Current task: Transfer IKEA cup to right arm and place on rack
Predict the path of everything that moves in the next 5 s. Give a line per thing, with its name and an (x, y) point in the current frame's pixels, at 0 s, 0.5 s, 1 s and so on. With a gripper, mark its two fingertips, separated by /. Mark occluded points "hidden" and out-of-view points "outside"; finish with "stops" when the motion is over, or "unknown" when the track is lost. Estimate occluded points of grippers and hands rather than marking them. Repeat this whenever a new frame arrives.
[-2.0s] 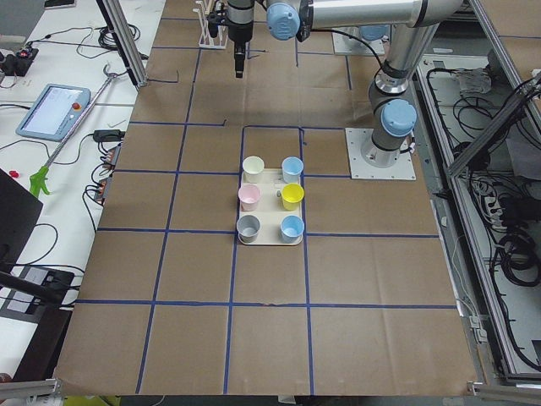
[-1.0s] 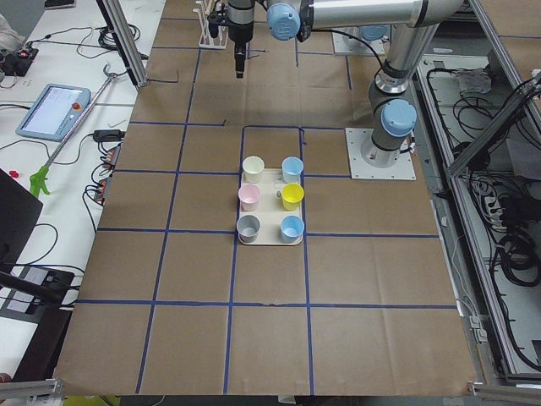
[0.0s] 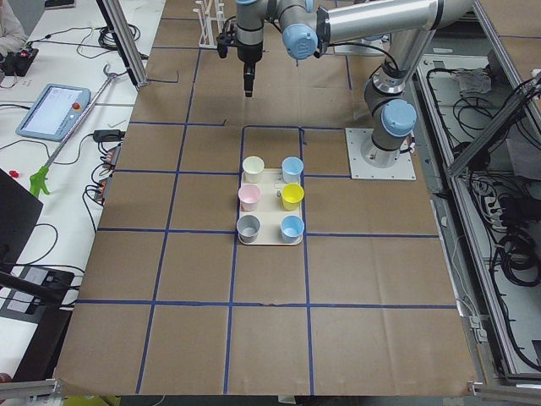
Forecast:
cream cup: (253, 169) (253, 169) (253, 169) (253, 170) (253, 170) (253, 170) (251, 168) (247, 162) (243, 157) (231, 132) (217, 105)
robot's left gripper: (249, 97)/(251, 79) (258, 135)/(260, 115) (255, 149)/(257, 129) (253, 163)/(255, 144) (256, 167)/(257, 148) (256, 168)/(258, 149) (256, 164)/(257, 156) (256, 164)/(256, 163) (247, 152)/(247, 152) (231, 121)/(232, 120) (217, 94)/(217, 94)
robot's right gripper: outside (272, 0)/outside outside outside outside (272, 0)/outside (272, 1)/outside (272, 0)/outside (272, 1)/outside outside outside

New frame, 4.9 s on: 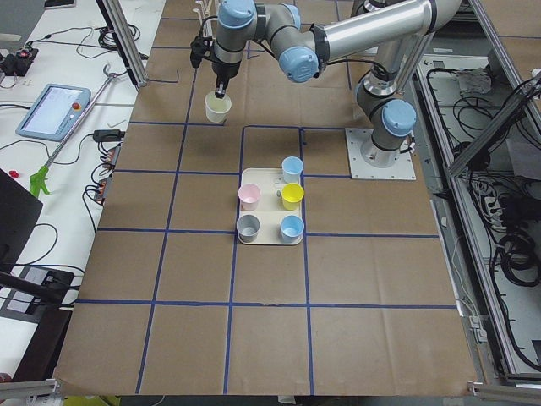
cream cup: (217, 107) (214, 87) (211, 68) (208, 49) (217, 39) (222, 35) (226, 31) stops
robot's left gripper: (220, 97)/(220, 96) (200, 67)/(200, 66) (208, 52)/(209, 51) (217, 43)/(218, 43) (228, 36)/(228, 36) (237, 27)/(238, 26) stops
robot's right gripper: outside outside outside outside/(250, 10) outside/(252, 12) (238, 4)/(251, 21) (232, 10)/(246, 26) (226, 12)/(240, 28) (223, 14)/(237, 29) (221, 19)/(235, 34) (219, 22)/(234, 37)

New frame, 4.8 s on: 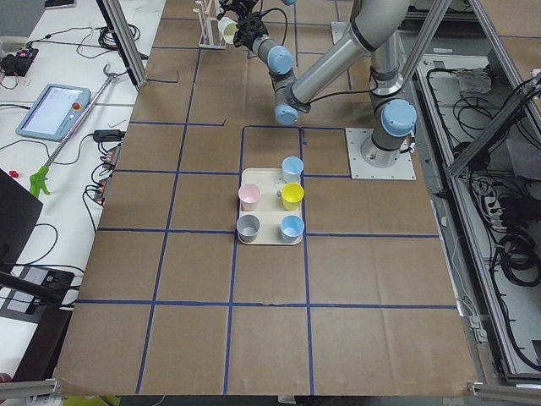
cream cup: (228, 30) (228, 30) (228, 30) (228, 29) (226, 27) (214, 14) (202, 2) hidden hidden hidden (196, 8)
robot's left gripper: (238, 27)/(239, 26) (238, 27)/(239, 26) (237, 27)/(238, 26) (230, 32)/(239, 25) (222, 36)/(239, 22) (212, 48)/(229, 32) (199, 70)/(211, 52) (193, 88)/(198, 69) (218, 84)/(220, 66) (245, 74)/(245, 56) (253, 74)/(253, 56)
robot's right gripper: (220, 21)/(234, 36) (219, 24)/(233, 38) (220, 27)/(231, 37) (220, 27)/(231, 37) (219, 25)/(229, 35) (209, 16)/(216, 24) outside outside outside outside (190, 4)/outside

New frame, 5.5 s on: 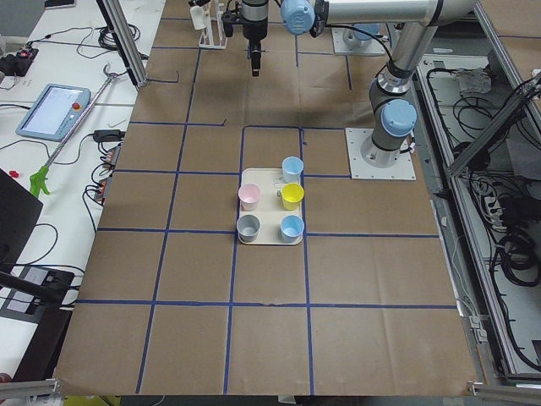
robot's left gripper: (256, 76)/(255, 60) (254, 75)/(253, 58) (254, 75)/(253, 58) (254, 75)/(253, 58) (254, 75)/(253, 58) (259, 81)/(259, 64) (278, 116)/(277, 98) (286, 142)/(284, 122) (293, 160)/(292, 141) (297, 167)/(296, 148) (296, 167)/(295, 152)
robot's right gripper: (190, 3)/outside outside outside outside (201, 2)/(206, 11) (208, 11)/(213, 21) (212, 14)/(218, 25) stops

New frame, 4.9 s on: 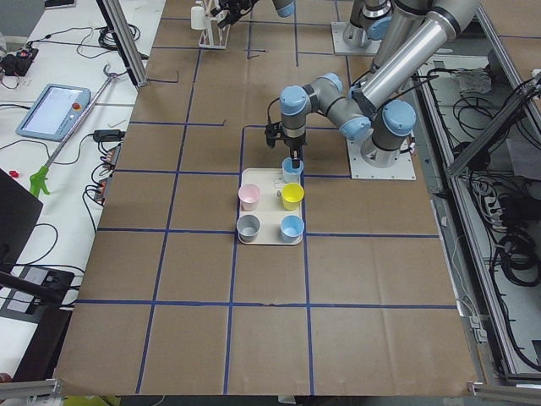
light blue cup: (292, 170) (292, 171) (282, 162) (259, 139) (227, 107) (196, 75) (190, 52) (197, 38) (199, 36) stops
robot's left gripper: (296, 168)/(295, 151) (295, 162)/(295, 160) (285, 158)/(285, 157) (260, 127)/(260, 127) (223, 86)/(224, 85) (198, 62)/(199, 61) (199, 49)/(200, 49) (209, 36)/(210, 35) (212, 32)/(212, 32) stops
robot's right gripper: (213, 16)/(219, 27) (211, 12)/(218, 24) (209, 4)/(216, 17) outside/(222, 11) outside/(223, 12) outside/(223, 12) outside/(224, 13) outside/(224, 14) outside/(225, 15) (217, 2)/(227, 19) (216, 11)/(226, 27)

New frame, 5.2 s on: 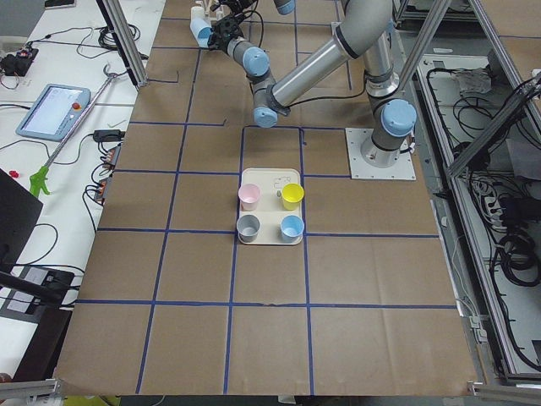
robot's left gripper: (213, 31)/(213, 30) (214, 29)/(214, 29) (214, 29)/(214, 29) (214, 29)/(214, 29) (214, 29)/(214, 29) (214, 29)/(214, 29) (211, 29)/(215, 27) (205, 33)/(219, 23) (200, 47)/(218, 34) (181, 59)/(198, 43) (154, 67)/(165, 47)
robot's right gripper: (213, 11)/(223, 28) (206, 14)/(217, 32) (198, 17)/(210, 35) (196, 21)/(208, 39) (194, 23)/(206, 41) (194, 25)/(205, 40) (195, 26)/(203, 39) (195, 26)/(203, 39) (194, 24)/(203, 38) (184, 9)/(193, 23) outside

